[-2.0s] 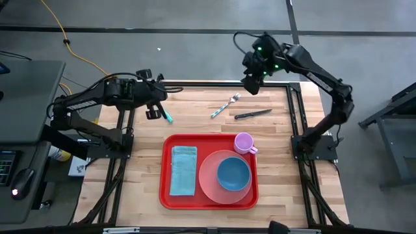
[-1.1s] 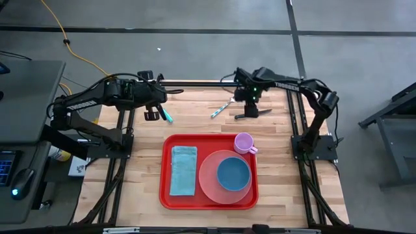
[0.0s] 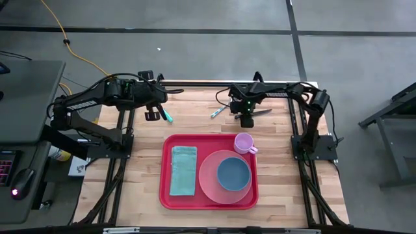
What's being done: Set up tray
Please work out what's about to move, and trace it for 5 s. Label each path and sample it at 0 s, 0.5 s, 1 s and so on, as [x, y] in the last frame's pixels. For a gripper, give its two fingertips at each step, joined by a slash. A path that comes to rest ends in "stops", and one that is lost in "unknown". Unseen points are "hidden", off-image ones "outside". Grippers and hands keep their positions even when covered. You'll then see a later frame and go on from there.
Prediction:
black-handled knife: [253, 114] [253, 114] [253, 114] [254, 116] [254, 117] [246, 117] [229, 124] [210, 132] [203, 147] [202, 163] [188, 173]
robot's left gripper: [160, 91]/[160, 94] [160, 91]/[160, 94] [160, 91]/[160, 94] [160, 91]/[160, 94] [160, 91]/[160, 94] [161, 92]/[161, 95] [167, 95]/[167, 99] [170, 97]/[171, 100] [170, 98]/[171, 101] [177, 101]/[177, 104] [183, 105]/[183, 109]
robot's right gripper: [241, 120]/[241, 114] [241, 119]/[241, 113] [244, 124]/[244, 118] [243, 121]/[243, 119] [242, 119]/[242, 118] [233, 118]/[233, 116] [219, 122]/[219, 121] [202, 134]/[202, 132] [195, 156]/[193, 154] [194, 172]/[193, 171] [181, 179]/[180, 178]

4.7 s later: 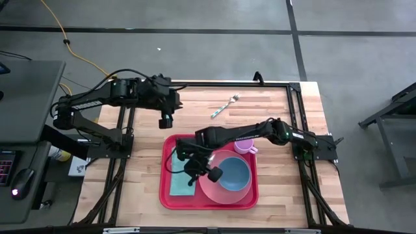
black-handled knife: [202, 170] [186, 172] [184, 160] [188, 148] [189, 154] [190, 160] hidden [189, 168] [188, 170] stops
robot's left gripper: [181, 103]/[182, 107] [183, 108]/[183, 112] [183, 108]/[183, 112] [182, 104]/[182, 107] [183, 105]/[182, 109] [183, 106]/[182, 110] [187, 108]/[186, 112] [192, 109]/[192, 113] stops
robot's right gripper: [196, 179]/[194, 178] [173, 178]/[172, 177] [172, 164]/[172, 163] [175, 147]/[175, 146] [187, 160]/[186, 159] [188, 171]/[187, 170] [188, 180]/[187, 179] [187, 180]/[186, 179] [187, 181]/[186, 180] [190, 183]/[189, 183] [188, 183]/[182, 182]

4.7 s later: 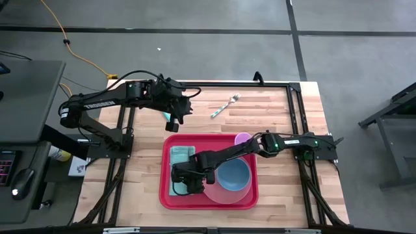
robot's left gripper: [192, 109]/[191, 113] [191, 110]/[190, 114] [192, 110]/[191, 113] [190, 101]/[190, 105] [158, 77]/[160, 81] [133, 84]/[134, 88] [140, 102]/[141, 105] [136, 106]/[136, 110] [136, 108]/[137, 112] stops
robot's right gripper: [189, 184]/[187, 184] [188, 182]/[182, 180] [189, 177]/[183, 174] [197, 159]/[193, 153] [212, 143]/[210, 137] [217, 106]/[216, 99] [221, 68]/[227, 66] [210, 83]/[214, 84] [211, 88]/[216, 90] [204, 82]/[208, 83] [217, 92]/[221, 94]

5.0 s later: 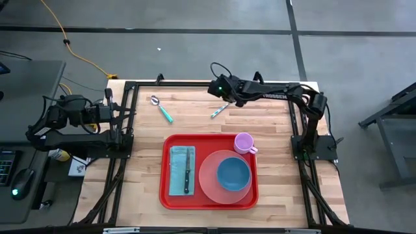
robot's right gripper: [217, 92]/[221, 94] [219, 94]/[224, 98] [219, 80]/[224, 82] [224, 99]/[229, 100] [217, 102]/[222, 105] [213, 105]/[220, 108] [214, 103]/[222, 108] [216, 104]/[224, 110] [216, 102]/[223, 108] [218, 105]/[225, 110] [219, 106]/[223, 110]

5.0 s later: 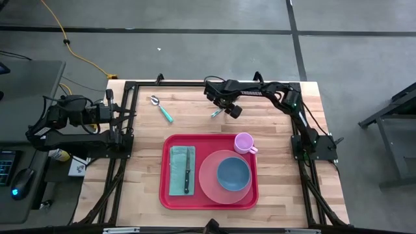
fork with teal patterned handle: [226, 106] [226, 106] [225, 105] [224, 103] [224, 100] [226, 94] [228, 90] [220, 107] [210, 128] [207, 144] [203, 160]
robot's right gripper: [219, 106]/[223, 110] [219, 107]/[222, 110] [219, 108]/[220, 109] [218, 110]/[218, 110] [221, 105]/[221, 105] [224, 98]/[224, 98] [228, 91]/[228, 91] [217, 110]/[217, 110] [210, 135]/[210, 135] [210, 152]/[210, 152] [203, 166]/[203, 166]

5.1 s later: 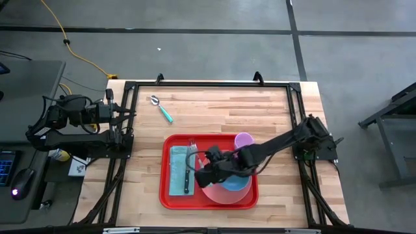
fork with teal patterned handle: [202, 164] [184, 164] [174, 148] [175, 151] [177, 153] [177, 160] [178, 166] [180, 169] stops
robot's right gripper: [202, 169]/[202, 169] [186, 168]/[186, 168] [174, 156]/[174, 156] [175, 156]/[175, 156] [176, 159]/[176, 159] [177, 167]/[177, 167] [178, 173]/[178, 173] [178, 175]/[178, 175] stops

